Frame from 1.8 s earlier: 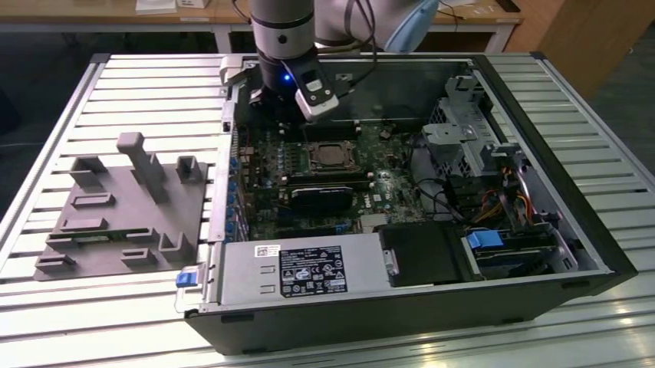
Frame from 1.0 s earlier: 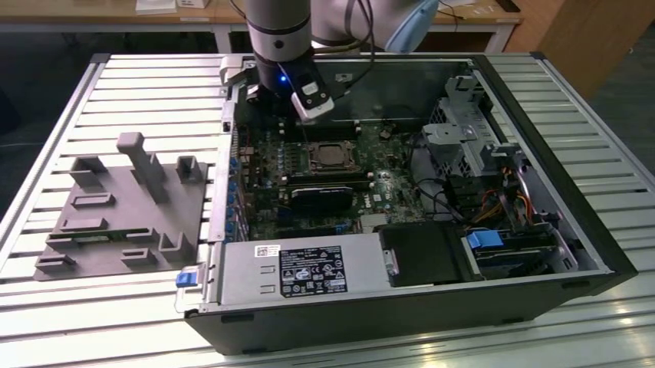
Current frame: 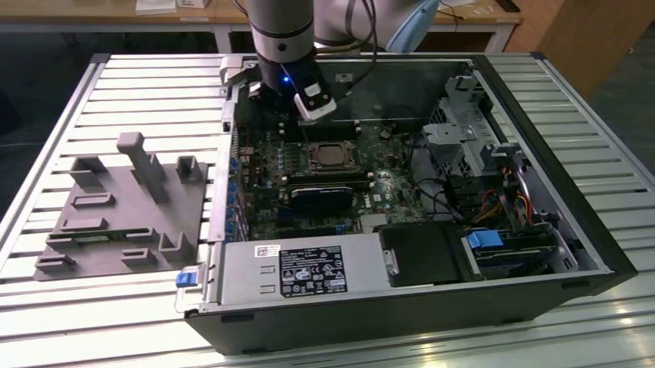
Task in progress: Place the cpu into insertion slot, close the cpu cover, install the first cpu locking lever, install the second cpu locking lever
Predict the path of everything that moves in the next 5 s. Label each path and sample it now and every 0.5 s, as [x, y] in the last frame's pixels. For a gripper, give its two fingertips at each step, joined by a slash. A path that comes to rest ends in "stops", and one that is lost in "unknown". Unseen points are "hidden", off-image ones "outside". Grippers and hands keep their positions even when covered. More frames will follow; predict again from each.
metal CPU locking lever: [305, 130] [308, 129] [316, 131] [326, 135] stops
gripper: [297, 129]/[297, 129] [303, 128]/[302, 128] [310, 128]/[310, 128] [313, 128]/[313, 128] [317, 128]/[317, 128] [321, 128]/[321, 128] [325, 128]/[325, 128] [327, 128]/[327, 128] stops

